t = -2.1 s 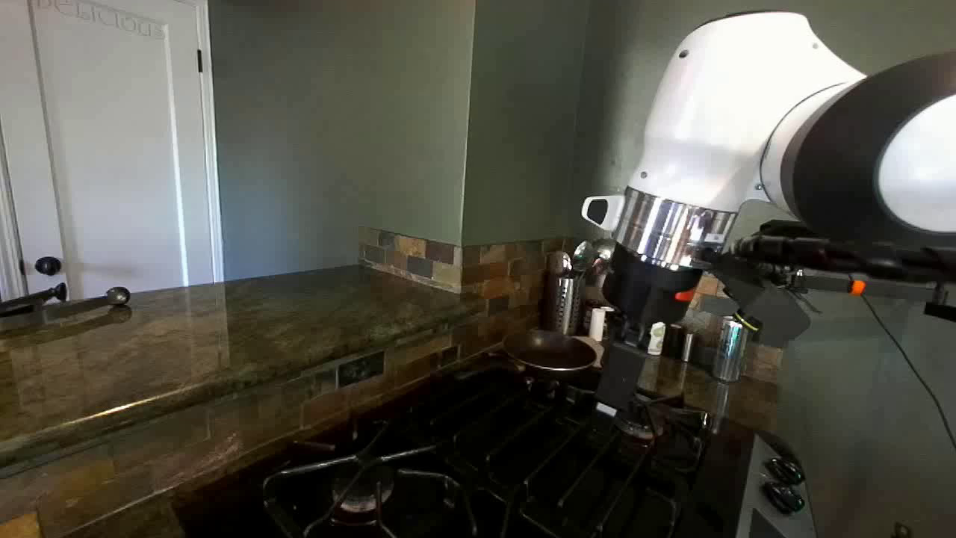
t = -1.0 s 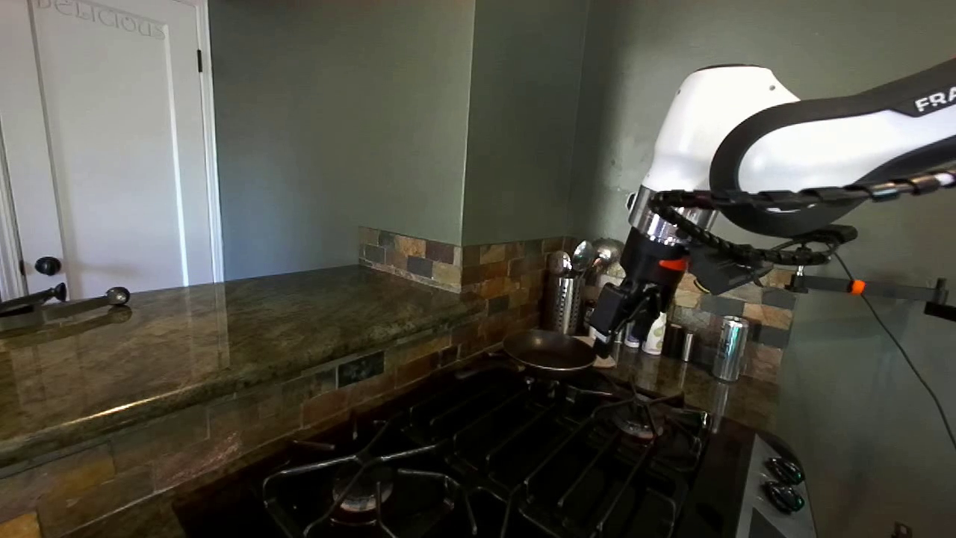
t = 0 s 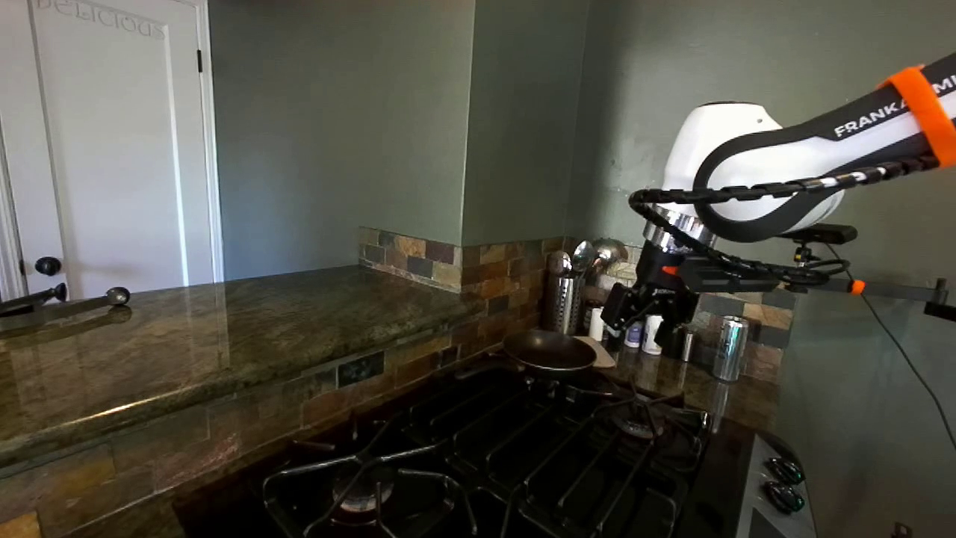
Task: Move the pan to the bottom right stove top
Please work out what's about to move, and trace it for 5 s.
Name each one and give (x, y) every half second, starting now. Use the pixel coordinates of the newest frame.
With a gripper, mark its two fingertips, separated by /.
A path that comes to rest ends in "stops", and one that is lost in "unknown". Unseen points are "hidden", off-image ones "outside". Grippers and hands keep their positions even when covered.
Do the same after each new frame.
black frying pan: (542, 356) (542, 356) (542, 356) (542, 356) (542, 356) (541, 356) (539, 359) (543, 363) (549, 368) (565, 374) (580, 377)
gripper: (658, 345)/(615, 350) (643, 348)/(600, 348) (621, 345)/(580, 344) (625, 356)/(584, 354) (621, 360)/(581, 357) (601, 366)/(583, 364) (591, 358)/(586, 358) (591, 359)/(586, 358) (602, 369)/(597, 369) (622, 379)/(616, 378) (642, 383)/(637, 381)

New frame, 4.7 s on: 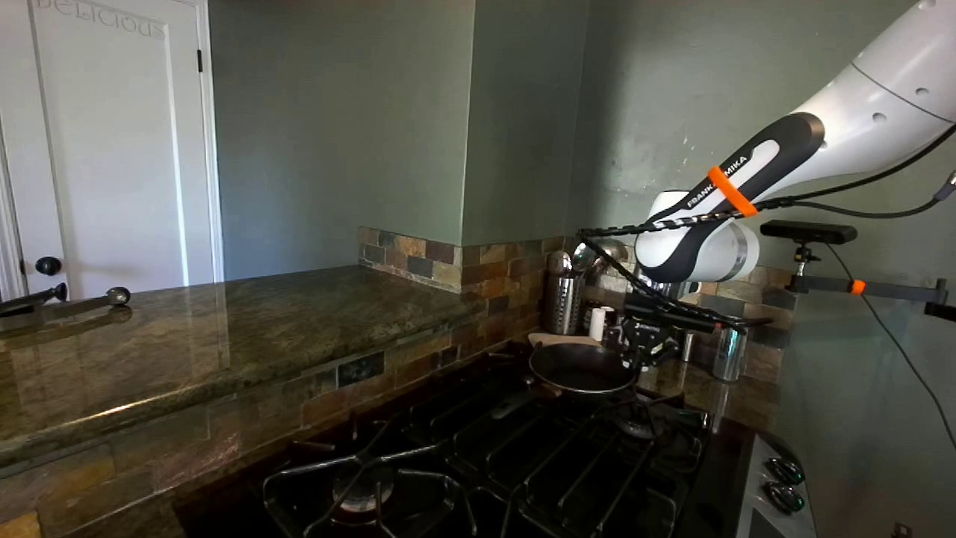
black frying pan: (575, 377) (585, 378) (598, 377) (609, 378) (616, 380) (622, 383) (627, 385) (627, 386) (629, 386) (637, 388) (645, 392)
gripper: (634, 381)/(629, 380) (647, 386)/(642, 384) (665, 390)/(659, 389) (674, 392)/(668, 390) (681, 399)/(676, 397) (689, 404)/(683, 402) (694, 406)/(688, 404) (696, 407)/(690, 405) (697, 408)/(691, 406) (703, 412)/(695, 409) (733, 442)/(691, 429)

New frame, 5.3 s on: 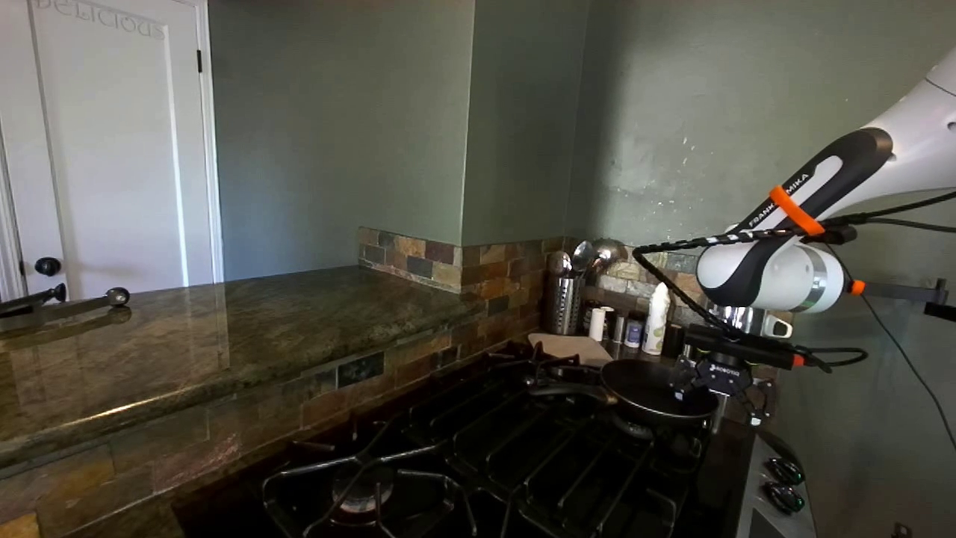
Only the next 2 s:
gripper: (744, 435)/(687, 417) (737, 408)/(682, 389) (736, 390)/(680, 375) (746, 366)/(696, 362) (728, 343)/(692, 348)

